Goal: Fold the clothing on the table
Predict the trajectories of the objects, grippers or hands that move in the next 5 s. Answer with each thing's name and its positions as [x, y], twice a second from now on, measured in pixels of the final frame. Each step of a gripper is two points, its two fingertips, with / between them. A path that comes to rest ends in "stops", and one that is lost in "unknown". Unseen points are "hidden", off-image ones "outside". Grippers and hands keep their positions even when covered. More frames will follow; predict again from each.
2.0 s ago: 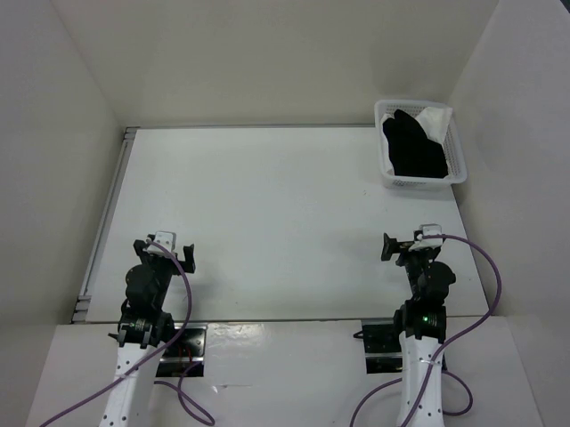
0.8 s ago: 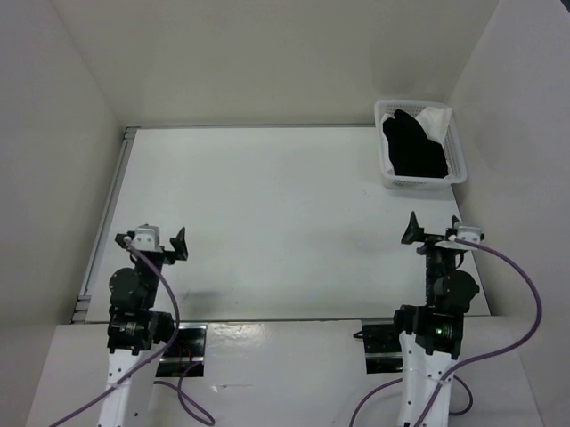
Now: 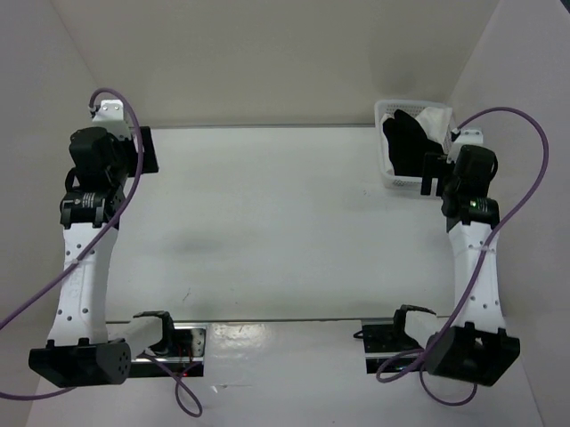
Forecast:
black garment: [414, 147] [414, 147] [414, 147] [414, 147] [416, 133] [397, 130] [303, 201] [253, 238] stops
robot's left gripper: [114, 152]/[152, 149] [130, 172]/[161, 171] [133, 191]/[165, 190] [125, 194]/[158, 195] [124, 198]/[156, 199] [128, 196]/[160, 197] [135, 198]/[166, 201] [181, 215]/[197, 219] [224, 219]/[238, 229] [230, 186]/[246, 195] [254, 201]/[264, 211]
robot's right gripper: [432, 180]/[468, 183] [409, 164]/[441, 165] [400, 156]/[427, 156] [397, 151]/[418, 150] [411, 147]/[411, 147] [400, 83]/[400, 83] [318, 158]/[338, 143] [326, 207]/[344, 196] [323, 214]/[340, 200] [330, 220]/[347, 206] [346, 214]/[365, 202]

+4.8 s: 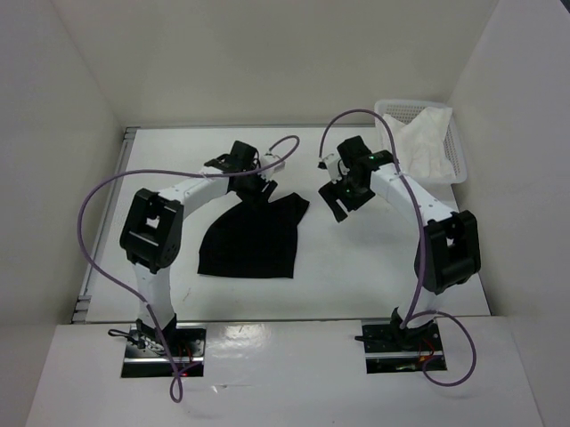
black garment: [253, 238] [253, 238] [253, 238] [253, 238] [250, 226] [242, 191] stops
robot's left gripper: [253, 197]/[265, 207] [252, 181]/[262, 191] [254, 189]/[263, 200] [257, 197]/[260, 200] [242, 175]/[242, 175] [228, 156]/[228, 156] [188, 174]/[188, 174] [162, 169]/[182, 169] [126, 161]/[156, 159] [123, 199]/[154, 195] [122, 203]/[154, 200]
robot's right gripper: [338, 220]/[356, 206] [348, 215]/[368, 203] [349, 215]/[368, 203] [349, 215]/[368, 203] [347, 215]/[364, 204] [343, 215]/[360, 204] [339, 212]/[356, 202] [336, 213]/[352, 203] [278, 217]/[292, 200] [248, 197]/[265, 182] [239, 207]/[257, 191]

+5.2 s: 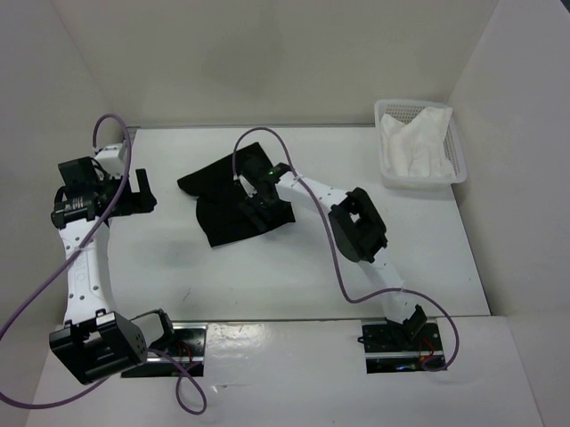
black garment: [240, 196] [240, 196] [239, 196] [239, 197] [249, 206] [256, 215] [261, 241] [264, 244] [264, 244] [266, 244] [271, 245]
robot's left gripper: [123, 203]/[155, 200] [130, 203]/[159, 201] [127, 204]/[158, 202] [120, 210]/[152, 207] [122, 210]/[154, 207] [151, 213]/[180, 217] [166, 214]/[193, 219] [176, 211]/[201, 213] [192, 222]/[202, 222] [198, 225]/[206, 224] [203, 222]/[206, 221]
robot's right gripper: [263, 230]/[280, 213] [290, 248]/[307, 230] [258, 212]/[279, 197] [248, 220]/[269, 207] [265, 234]/[286, 220] [274, 245]/[295, 229] [282, 271]/[299, 250] [282, 240]/[301, 221] [301, 188]/[325, 176] [302, 190]/[326, 177] [300, 193]/[323, 180]

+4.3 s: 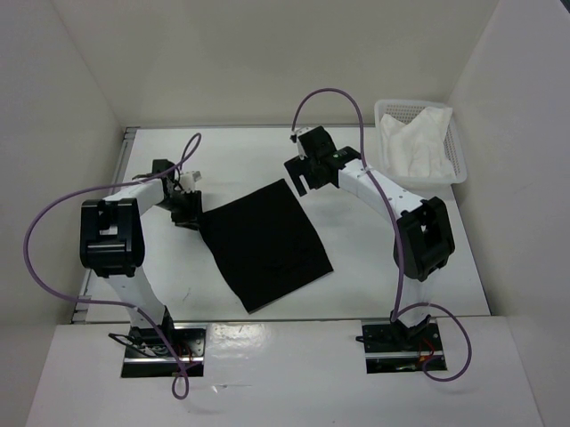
black garment: [264, 244] [269, 245] [275, 246] [281, 246] [282, 246] [283, 246] [284, 246] [284, 246] [285, 246] [288, 239] [292, 225]
robot's left gripper: [198, 228]/[206, 227] [200, 224]/[207, 223] [215, 213]/[215, 213] [233, 214]/[233, 214] [237, 216]/[237, 216] [238, 216]/[239, 216] [240, 217]/[240, 217] [240, 217]/[241, 217] [242, 218]/[243, 218] [243, 201]/[244, 201] [240, 164]/[241, 164]
robot's right gripper: [302, 189]/[326, 176] [301, 190]/[325, 178] [294, 195]/[316, 183] [296, 198]/[316, 188] [316, 199]/[334, 192] [313, 198]/[330, 191] [315, 198]/[330, 192] [318, 195]/[332, 190] [313, 196]/[323, 193] [321, 192]/[321, 192] [335, 172]/[335, 172]

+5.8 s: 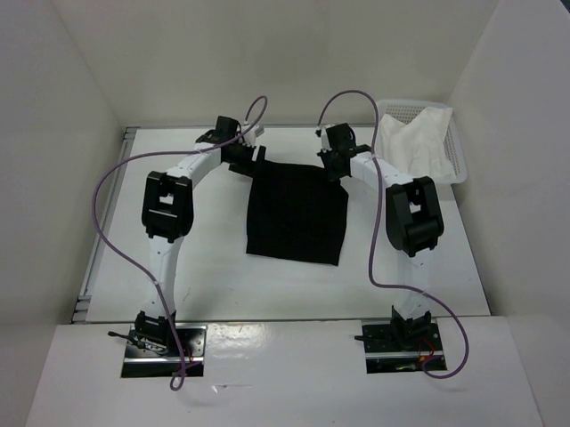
black garment: [297, 213] [297, 213] [297, 215] [298, 227] [299, 232] [299, 232] [299, 232] [299, 232] [297, 230] [290, 211] [291, 209]
robot's left gripper: [250, 173]/[266, 178] [251, 184]/[266, 188] [265, 199]/[266, 199] [259, 220]/[260, 221] [237, 210]/[254, 212] [243, 197]/[256, 199] [245, 193]/[257, 195] [247, 191]/[255, 192] [249, 188]/[249, 188] [250, 153]/[250, 153] [244, 171]/[244, 171]
robot's right gripper: [333, 175]/[333, 175] [332, 172]/[332, 172] [329, 173]/[329, 173] [329, 175]/[329, 175] [325, 175]/[325, 175] [323, 176]/[323, 176] [323, 176]/[323, 176] [323, 176]/[323, 176] [323, 176]/[323, 176] [334, 158]/[334, 158] [335, 160]/[335, 160]

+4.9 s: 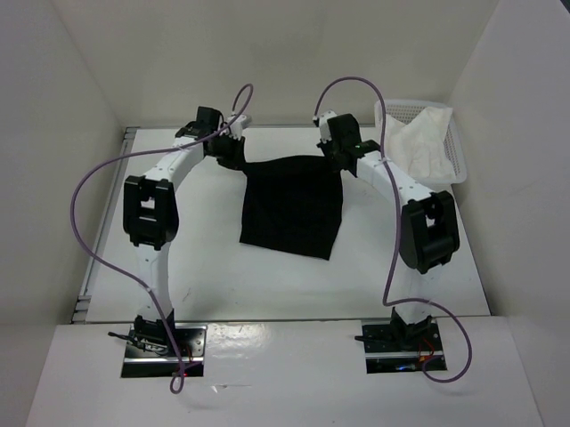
black garment: [292, 206] [287, 220] [287, 229] [291, 233] stops
robot's left gripper: [247, 168]/[247, 168] [239, 178]/[239, 178] [233, 213]/[233, 213] [230, 217]/[231, 218] [228, 217]/[229, 218] [215, 206]/[217, 207] [183, 209]/[187, 210] [155, 212]/[160, 213] [155, 213]/[161, 214] stops
robot's right gripper: [336, 161]/[336, 161] [324, 189]/[324, 189] [321, 226]/[321, 226] [330, 223]/[330, 223] [324, 224]/[325, 224] [344, 254]/[345, 247] [305, 227]/[313, 204] [296, 229]/[305, 207] [295, 231]/[304, 210] [284, 250]/[290, 224] [284, 272]/[288, 246]

